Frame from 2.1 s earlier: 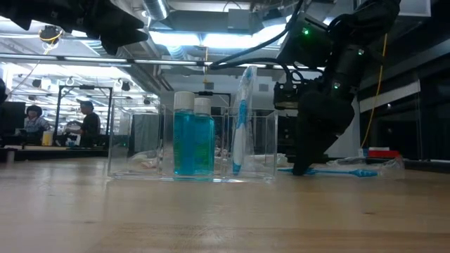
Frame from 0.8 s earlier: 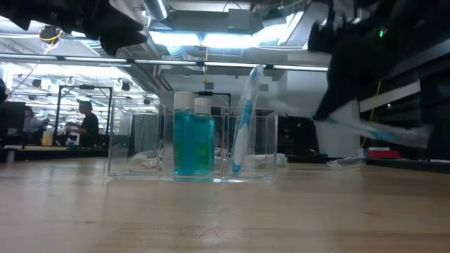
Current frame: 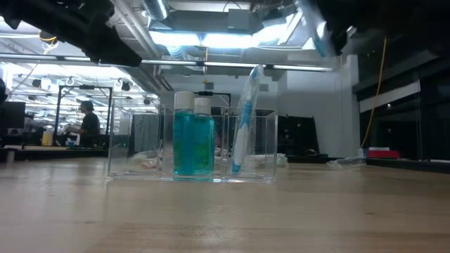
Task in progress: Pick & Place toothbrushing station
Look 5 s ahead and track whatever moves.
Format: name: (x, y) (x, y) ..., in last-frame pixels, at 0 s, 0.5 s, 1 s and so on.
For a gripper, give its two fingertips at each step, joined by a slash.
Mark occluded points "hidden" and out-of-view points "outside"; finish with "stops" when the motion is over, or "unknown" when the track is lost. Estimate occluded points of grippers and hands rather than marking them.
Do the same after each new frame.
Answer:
wrapped blue toothbrush: (308, 15) (257, 18) (232, 46) (238, 76) (248, 87) (253, 81) (271, 107) stops
wrapped blue toothbrush: (245, 120) (245, 120) (238, 121) (234, 121) stops
robot's left gripper: (139, 65)/(142, 62) (139, 66)/(142, 64) (139, 68)/(141, 66) (138, 70)/(140, 67) (139, 69)/(140, 66) (138, 70)/(140, 67) (139, 68)/(141, 65) (139, 68)/(141, 66) (132, 74)/(138, 71) (146, 71)/(150, 67) (159, 87)/(161, 82)
robot's right gripper: outside outside (217, 19)/(216, 21) (231, 49)/(231, 50) (236, 63)/(238, 76) (249, 10)/(248, 34) outside/(266, 23) outside/(262, 4) outside (290, 40)/(295, 54) (289, 20)/(292, 34)

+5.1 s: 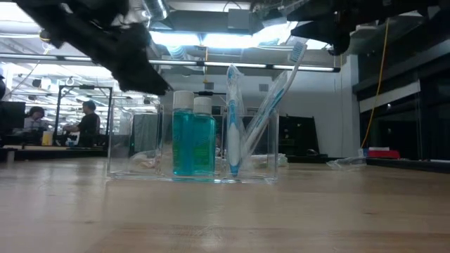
wrapped blue toothbrush: (240, 160) (240, 160) (240, 160) (240, 160) (242, 160) (247, 160) (249, 160) (250, 160) (248, 157) (250, 143) (245, 120)
wrapped green toothbrush: (253, 162) (253, 162) (253, 162) (253, 162) (254, 162) (257, 162) (258, 162) (259, 162) (282, 163) (296, 165) (304, 167)
wrapped green toothbrush: (167, 160) (167, 160) (167, 160) (167, 160) (167, 160) (167, 160) (168, 160) (170, 160) (185, 161) stops
robot's left gripper: (165, 94)/(167, 88) (199, 127)/(201, 126) (213, 131)/(214, 129) (216, 152)/(217, 151) (218, 164)/(220, 164) (223, 152)/(223, 152) (218, 150)/(219, 150) (221, 157)/(224, 158) (216, 163)/(218, 164) (216, 154)/(217, 154) (218, 116)/(219, 116)
robot's right gripper: (288, 19)/(292, 32) (287, 21)/(291, 33) (292, 7)/(294, 21) (294, 2)/(295, 17) outside/(295, 16) outside/(294, 15) outside/(294, 15) outside/(294, 15) outside/(294, 15) stops

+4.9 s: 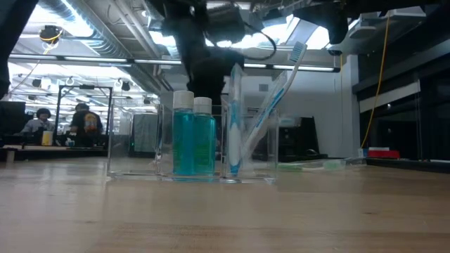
wrapped blue toothbrush: (252, 131) (227, 93) (209, 60) (192, 27) (174, 15) (195, 12) (205, 10) (213, 11) (217, 14) (218, 15) (221, 15)
robot's left gripper: (219, 126)/(220, 126) (211, 93)/(211, 94) (216, 74)/(217, 73) (204, 35)/(204, 33) (178, 19)/(177, 17) (200, 22)/(199, 20) (211, 17)/(210, 14) (213, 18)/(212, 15) (211, 31)/(210, 28) (211, 31)/(210, 28) (213, 34)/(210, 24)
robot's right gripper: outside/(294, 13) outside/(294, 13) outside/(294, 12) outside/(293, 13) outside/(292, 4) outside outside outside outside outside outside

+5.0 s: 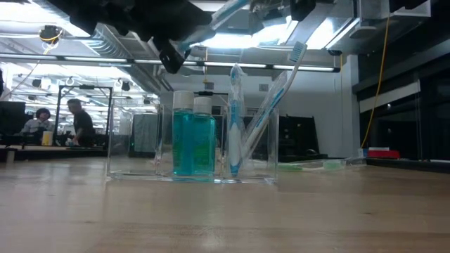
wrapped blue toothbrush: (221, 15) (236, 23) (257, 41) (259, 46) (260, 51) (276, 59) (273, 83) (271, 91) (268, 100) (266, 107) (266, 107)
robot's left gripper: (213, 35)/(210, 24) (213, 16)/outside outside outside outside outside outside outside (155, 21)/(156, 10) (165, 102)/(175, 100) (164, 128)/(174, 124)
robot's right gripper: outside outside outside outside outside outside (271, 7)/(271, 7) (265, 12)/(260, 27) outside/(256, 3) outside outside

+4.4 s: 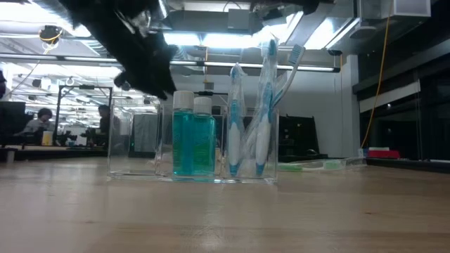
wrapped green toothbrush: (188, 162) (188, 162) (188, 162) (188, 162) hidden hidden hidden hidden (162, 37) (162, 47) (163, 58)
robot's left gripper: (167, 97)/(177, 94) (159, 122)/(169, 118) (171, 144)/(181, 142) (171, 149)/(182, 147) (179, 148)/(179, 148) (187, 139)/(187, 139) (188, 82)/(188, 82) (165, 17)/(165, 17) outside outside outside
robot's right gripper: outside outside outside/(266, 4) stops

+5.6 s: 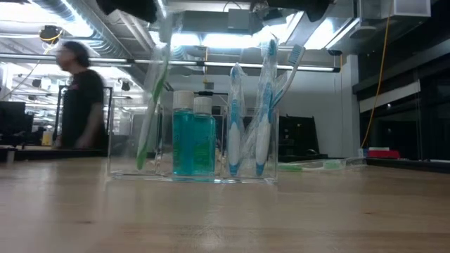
robot's left gripper: (154, 23)/(154, 16) (170, 39)/(183, 34) (196, 79)/(202, 72) (199, 125)/(207, 121) (186, 148)/(195, 146) (191, 148)/(200, 146) (193, 152)/(202, 150) (193, 153)/(200, 152) (196, 152)/(196, 152) (207, 119)/(207, 119) (210, 60)/(210, 60)
robot's right gripper: outside/(269, 3) outside outside outside/(266, 7) outside/(271, 10) outside/(271, 10) outside/(274, 8) outside/(274, 8) outside/(274, 8) outside/(276, 12) outside/(277, 12)

